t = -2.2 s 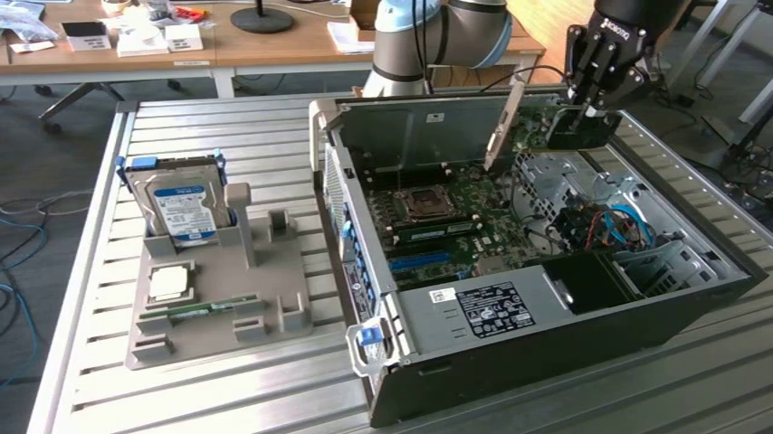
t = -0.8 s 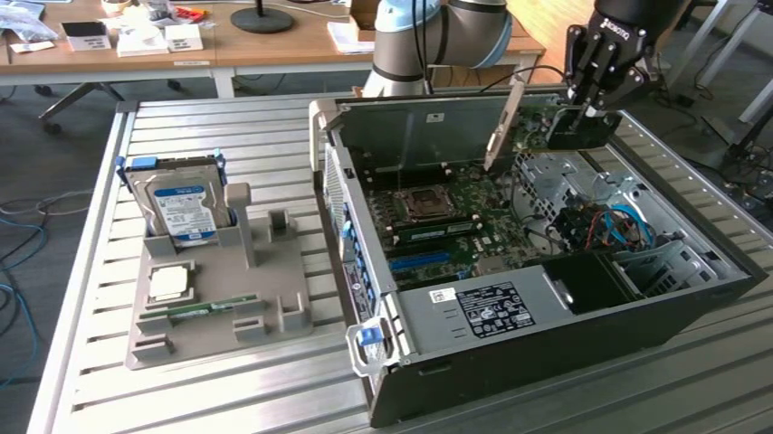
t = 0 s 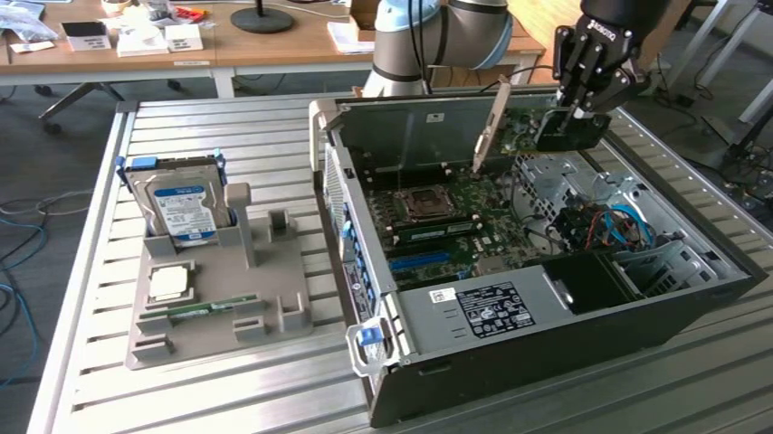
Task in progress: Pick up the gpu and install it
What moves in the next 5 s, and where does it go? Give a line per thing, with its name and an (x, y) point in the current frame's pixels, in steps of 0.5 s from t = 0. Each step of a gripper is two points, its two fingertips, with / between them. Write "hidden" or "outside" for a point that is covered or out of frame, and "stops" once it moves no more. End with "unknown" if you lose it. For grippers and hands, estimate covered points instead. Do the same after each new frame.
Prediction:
graphics card: (543, 130) (540, 132) (536, 134) (533, 136) (531, 137) (529, 139) (527, 141) (521, 145) (516, 148) (513, 151) (510, 153)
gripper: (559, 123)/(566, 131) (551, 126)/(558, 134) (551, 126)/(558, 134) (550, 128)/(556, 136) (548, 131)/(555, 140) (547, 131)/(554, 140) (544, 133)/(551, 141) (540, 137)/(546, 145) (533, 141)/(539, 149) (525, 145)/(532, 153) (522, 149)/(528, 158)

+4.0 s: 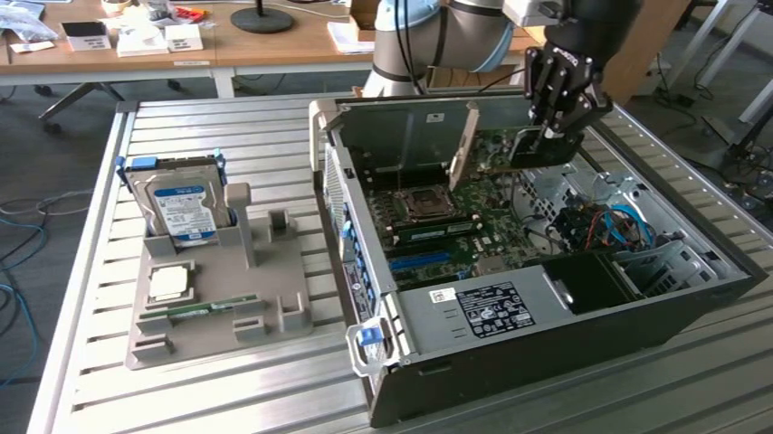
graphics card: (516, 148) (513, 151) (510, 153) (507, 155) (505, 157) (504, 158) (502, 162) (501, 164) (500, 165) (497, 168) (493, 172)
gripper: (533, 141)/(539, 149) (525, 145)/(532, 153) (522, 149)/(528, 158) (522, 150)/(528, 158) (522, 150)/(528, 158) (521, 151)/(527, 159) (520, 155)/(526, 164) (519, 158)/(525, 166) (518, 158)/(524, 166) (515, 160)/(521, 169) (512, 165)/(517, 174)

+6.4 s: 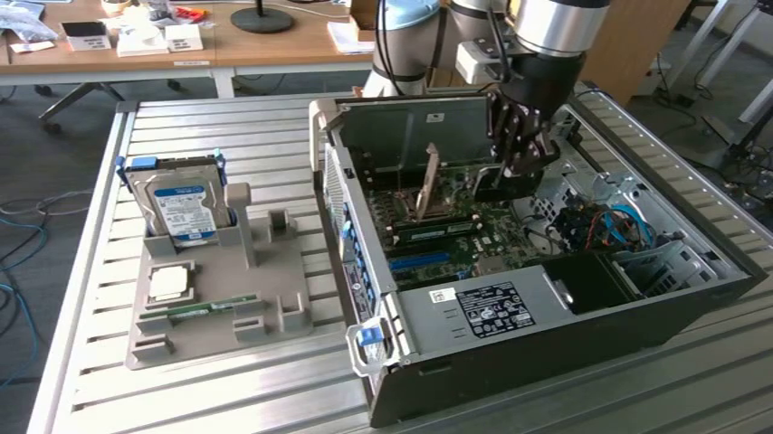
graphics card: (478, 183) (476, 186) (474, 188) (473, 190) (472, 192) stops
gripper: (496, 177)/(501, 186) (491, 182)/(497, 191) (491, 182)/(496, 191) (491, 182)/(496, 191) (490, 185)/(495, 194) stops

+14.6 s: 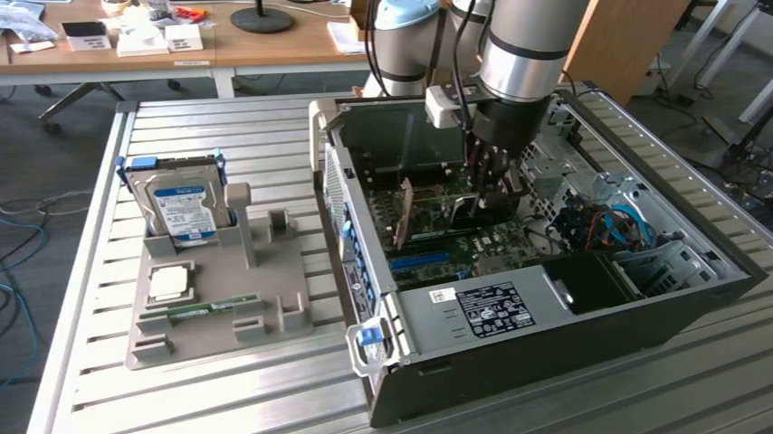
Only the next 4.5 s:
graphics card: (454, 212) (454, 213) (454, 214) (453, 214) (452, 216) (450, 217) (448, 219) (445, 221) (442, 222) (439, 223)
gripper: (473, 206)/(478, 215) (473, 206)/(478, 215) (473, 206)/(478, 216) (473, 206)/(478, 216) (471, 207)/(476, 217) (472, 211)/(477, 220) (469, 213)/(473, 222) (464, 214)/(469, 224) (461, 215)/(466, 225) (457, 217)/(462, 226)

